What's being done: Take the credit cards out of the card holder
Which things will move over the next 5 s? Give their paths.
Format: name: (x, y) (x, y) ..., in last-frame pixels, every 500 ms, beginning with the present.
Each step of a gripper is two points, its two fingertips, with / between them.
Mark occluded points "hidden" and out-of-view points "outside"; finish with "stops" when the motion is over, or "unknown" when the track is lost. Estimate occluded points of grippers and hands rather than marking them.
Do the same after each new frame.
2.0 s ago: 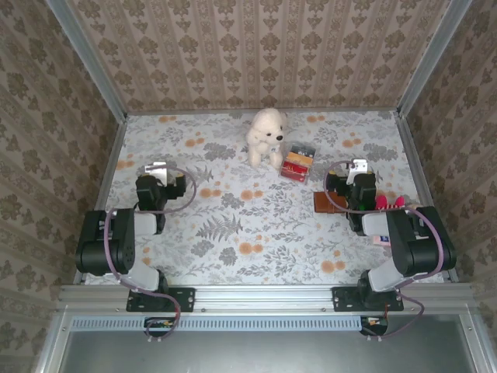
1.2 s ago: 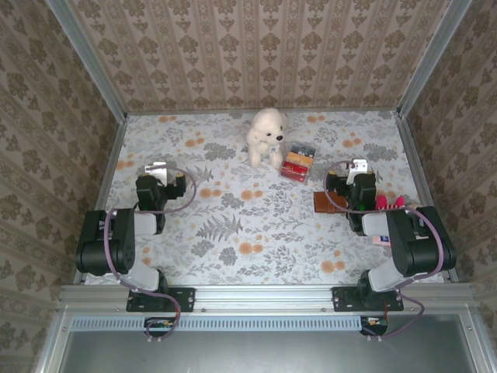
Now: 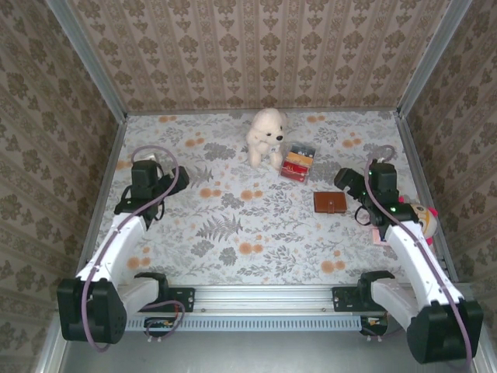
brown leather card holder: (330, 202) (330, 202) (324, 204) (293, 212) (278, 216) (275, 216) (273, 217) (267, 221) stops
robot's left gripper: (154, 183)/(180, 173) (170, 188)/(195, 179) (175, 189)/(200, 182) (192, 192)/(216, 186) (233, 194)/(248, 192) (260, 197)/(271, 197) (262, 208)/(272, 209) (254, 220)/(263, 219) (254, 221)/(263, 219) (254, 222)/(262, 218) (257, 217)/(260, 216)
robot's right gripper: (343, 175)/(367, 189) (331, 194)/(348, 205) (321, 191)/(340, 199) (289, 204)/(308, 205) (275, 205)/(295, 205) (288, 212)/(300, 219) (280, 211)/(289, 218) (270, 203)/(279, 209) (274, 211)/(283, 216) (269, 216)/(276, 219) (269, 214)/(277, 219)

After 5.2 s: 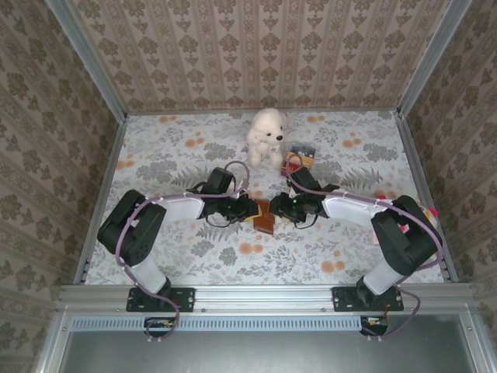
brown leather card holder: (264, 217) (264, 217) (263, 216) (260, 214) (256, 211) (254, 214) (255, 215) (261, 216) (253, 215) stops
robot's left gripper: (258, 215)/(260, 214) (258, 215)/(260, 214) (258, 214)/(259, 214) (256, 212)/(257, 212) (251, 211)/(252, 210) (249, 214)/(250, 213) (248, 213)/(250, 212) (232, 209)/(247, 204) (215, 202)/(237, 195) (217, 203)/(238, 196) (238, 206)/(248, 202)
robot's right gripper: (270, 212)/(280, 216) (265, 213)/(272, 216) (263, 214)/(268, 216) (267, 211)/(270, 212) (280, 210)/(288, 212) (264, 214)/(273, 216) (266, 215)/(268, 216) (275, 210)/(276, 210) (266, 202)/(267, 202) (274, 208)/(275, 208) (279, 209)/(280, 209)

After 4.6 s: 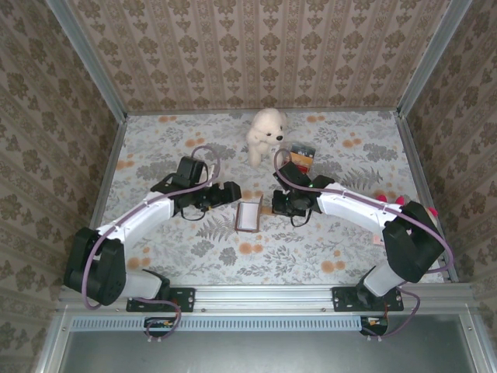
brown leather card holder: (249, 215) (251, 216) (253, 216) (254, 216) (255, 217) (255, 217) (256, 217) (256, 217) (257, 217) stops
robot's left gripper: (221, 202)/(240, 196) (240, 207)/(251, 204) (241, 212)/(254, 208) (243, 212)/(258, 208) (240, 212)/(260, 208) (239, 211)/(259, 207) (242, 213)/(260, 209) (244, 210)/(262, 207) (252, 211)/(268, 208) (262, 214)/(276, 211) (264, 218)/(276, 215)
robot's right gripper: (277, 209)/(278, 210) (280, 210)/(281, 210) (283, 212)/(285, 212) (285, 214)/(286, 214) (286, 215)/(287, 215) (287, 215)/(288, 215) (287, 216)/(288, 216) (288, 216)/(289, 216) stops

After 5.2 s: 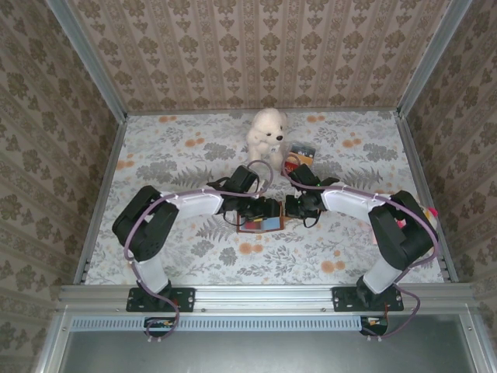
robot's left gripper: (266, 218)/(279, 215) (266, 215)/(276, 213) (265, 217)/(268, 217) (266, 217)/(267, 217) (255, 205)/(257, 205) (240, 215)/(242, 215) (242, 214)/(246, 213) stops
robot's right gripper: (290, 214)/(291, 214) (292, 212)/(293, 212) (291, 211)/(294, 211) (283, 204)/(286, 204) (265, 215)/(266, 215) (256, 214)/(257, 214) (256, 218)/(263, 218) stops

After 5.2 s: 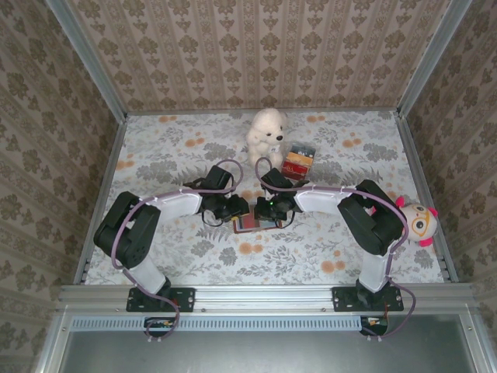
red credit card: (246, 218) (246, 218) (248, 217) (251, 216) (269, 215) stops
robot's left gripper: (239, 216)/(246, 213) (239, 217)/(246, 214) (244, 216)/(248, 214) (251, 214)/(257, 212) (268, 212)/(277, 208) (259, 205)/(268, 202) (255, 211)/(260, 210) (259, 212)/(264, 209) (259, 213)/(264, 210) (258, 213)/(261, 211) (259, 212)/(259, 212)
robot's right gripper: (258, 217)/(260, 217) (257, 217)/(260, 218) (257, 217)/(261, 218) (264, 213)/(271, 214) (289, 206)/(297, 209) (280, 209)/(284, 210) (271, 211)/(272, 211) (276, 215)/(278, 216) (273, 213)/(275, 213) stops

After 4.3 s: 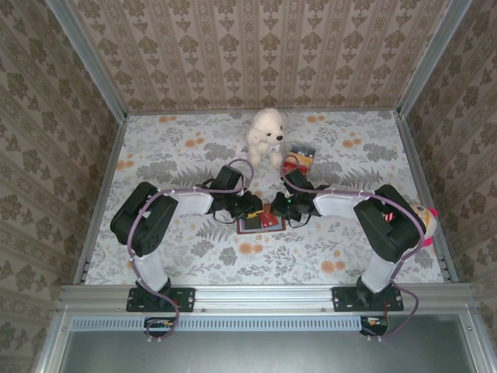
red credit card: (268, 215) (267, 215) (266, 215) (264, 211) (261, 199) (257, 188) (256, 178) (261, 170) (280, 159) (298, 155) (295, 161)
robot's left gripper: (259, 213)/(263, 210) (258, 213)/(260, 212) (257, 212)/(258, 212) (254, 212)/(255, 211) (242, 211)/(242, 211) (243, 188)/(243, 188) (246, 175)/(246, 175) (244, 174)/(246, 173) (210, 188)/(231, 178) (198, 194)/(222, 188) (201, 195)/(224, 189)
robot's right gripper: (272, 213)/(274, 213) (272, 213)/(274, 213) (272, 212)/(274, 213) (273, 212)/(275, 213) (274, 212)/(278, 214) (262, 185)/(276, 192) (259, 173)/(264, 179) (260, 171)/(260, 171) (288, 151)/(288, 151) (304, 152)/(304, 152) (298, 160)/(298, 160)

